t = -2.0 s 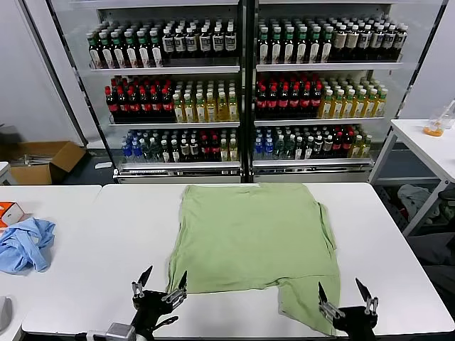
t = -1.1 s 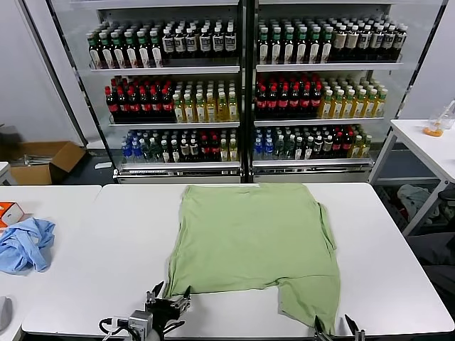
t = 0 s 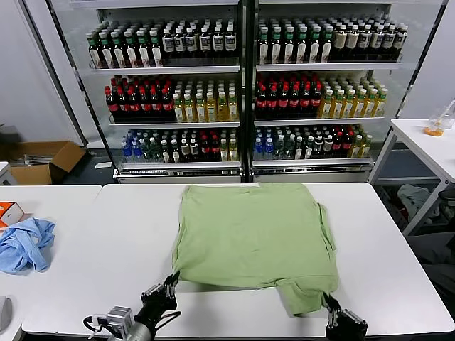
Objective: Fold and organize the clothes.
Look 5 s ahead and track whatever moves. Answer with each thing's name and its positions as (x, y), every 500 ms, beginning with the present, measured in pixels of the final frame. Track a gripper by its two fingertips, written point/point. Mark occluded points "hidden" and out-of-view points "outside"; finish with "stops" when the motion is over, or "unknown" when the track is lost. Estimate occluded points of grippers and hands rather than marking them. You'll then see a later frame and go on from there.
green shirt: (256, 240) (254, 234) (254, 224) (253, 222) (252, 221) (251, 221) (253, 221) (254, 222) (256, 228) (259, 249) (259, 268)
robot's left gripper: (177, 267)/(179, 267) (177, 253)/(179, 253) (180, 238)/(182, 238) (186, 232)/(187, 232) (181, 227)/(190, 228) (168, 234)/(192, 236) (175, 238)/(188, 239) (185, 244)/(187, 244) (184, 253)/(186, 253) (183, 280)/(185, 280) (167, 297)/(176, 298)
robot's right gripper: (329, 285)/(327, 285) (334, 257)/(332, 257) (334, 228)/(332, 229) (324, 211)/(323, 211) (325, 213)/(314, 215) (341, 233)/(316, 238) (333, 246)/(318, 248) (326, 250)/(323, 250) (329, 259)/(327, 260) (337, 287)/(335, 288) (351, 291)/(340, 294)

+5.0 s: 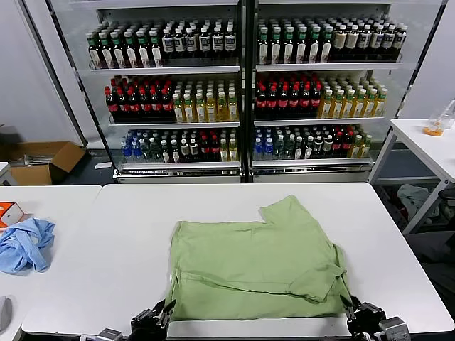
green shirt: (259, 268) (259, 268) (259, 268) (259, 268) (259, 268) (259, 266) (259, 266) (258, 264) (259, 264) (261, 271) (262, 277)
robot's left gripper: (167, 297)/(176, 298) (144, 271)/(171, 276) (148, 242)/(174, 245) (161, 224)/(185, 226) (171, 218)/(194, 220) (179, 222)/(191, 223) (185, 222)/(187, 222) (181, 216)/(182, 216) (179, 223)/(181, 223) (181, 245)/(183, 246) (183, 257)/(185, 257)
robot's right gripper: (351, 291)/(340, 294) (359, 254)/(330, 262) (335, 219)/(309, 224) (316, 200)/(293, 203) (308, 198)/(286, 200) (301, 208)/(288, 209) (292, 209)/(290, 209) (297, 199)/(296, 199) (309, 201)/(308, 201) (323, 225)/(322, 225) (330, 247)/(328, 247)

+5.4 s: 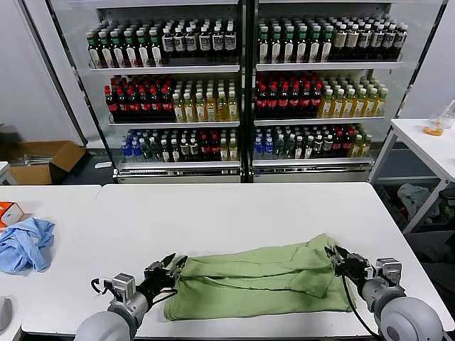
green shirt: (263, 282) (263, 282) (258, 282) (235, 280) (186, 276) (196, 274) (212, 275) stops
robot's left gripper: (176, 253)/(188, 255) (163, 269)/(191, 271) (172, 276)/(186, 276) (161, 273)/(163, 273) (100, 257)/(102, 256) (151, 237)/(153, 237) (209, 242)/(210, 241) (236, 251)/(246, 246) (195, 253)/(217, 247) (165, 263)/(190, 259) (171, 267)/(190, 261)
robot's right gripper: (337, 249)/(323, 250) (344, 249)/(316, 252) (344, 245)/(315, 249) (345, 240)/(316, 244) (343, 238)/(315, 243) (342, 237)/(313, 242) (340, 237)/(312, 242) (342, 236)/(314, 241) (342, 235)/(313, 240) (343, 235)/(315, 240) (345, 235)/(316, 240)

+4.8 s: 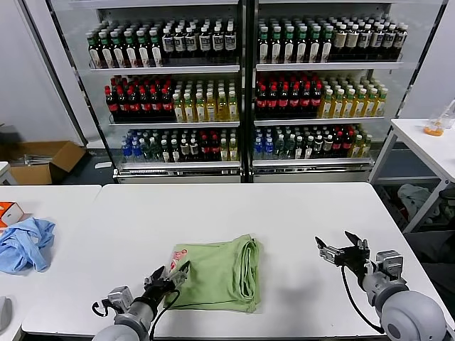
green shirt: (213, 276) (214, 276) (215, 275) (164, 258) (100, 239) (149, 247) (191, 255) (200, 259) stops
robot's left gripper: (166, 267)/(190, 261) (180, 265)/(190, 261) (186, 256)/(187, 255) (156, 245)/(157, 244) (94, 210)/(96, 209) (179, 239)/(181, 238) (233, 242)/(238, 242) (224, 227)/(244, 228) (148, 222)/(175, 219) (122, 231)/(151, 226) (114, 234)/(145, 229)
robot's right gripper: (345, 234)/(316, 239) (345, 235)/(316, 240) (347, 234)/(317, 239) (346, 231)/(318, 235) (347, 225)/(318, 230) (348, 222)/(319, 226) (346, 222)/(317, 227) (333, 225)/(306, 229) (285, 235)/(260, 238) (249, 240)/(230, 240) (237, 239)/(232, 239)

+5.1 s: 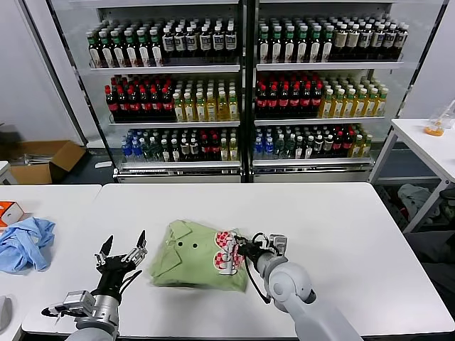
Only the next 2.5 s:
green shirt: (200, 258) (216, 247) (231, 237) (240, 231) stops
robot's left gripper: (114, 234)/(144, 229) (116, 235)/(147, 229) (124, 234)/(155, 231) (137, 235)/(167, 233) stops
robot's right gripper: (236, 239)/(234, 238) (253, 223)/(252, 223) (278, 202)/(271, 204) (310, 202)/(286, 208) (335, 223)/(304, 227) (345, 223)/(312, 227)

